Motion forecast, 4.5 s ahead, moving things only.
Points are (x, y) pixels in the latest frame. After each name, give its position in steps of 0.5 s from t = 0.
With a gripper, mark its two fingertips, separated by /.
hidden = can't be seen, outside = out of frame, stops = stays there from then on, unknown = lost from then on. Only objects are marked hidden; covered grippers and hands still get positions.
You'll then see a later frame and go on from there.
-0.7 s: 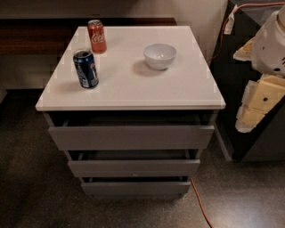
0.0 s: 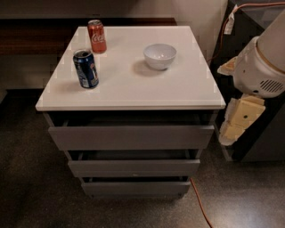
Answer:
robot gripper: (219, 71)/(224, 142) (204, 81)/(212, 153) (185, 95)/(197, 165) (179, 100)/(192, 168) (178, 102)/(189, 168) (172, 103)/(180, 164) (168, 99)/(175, 160) stops

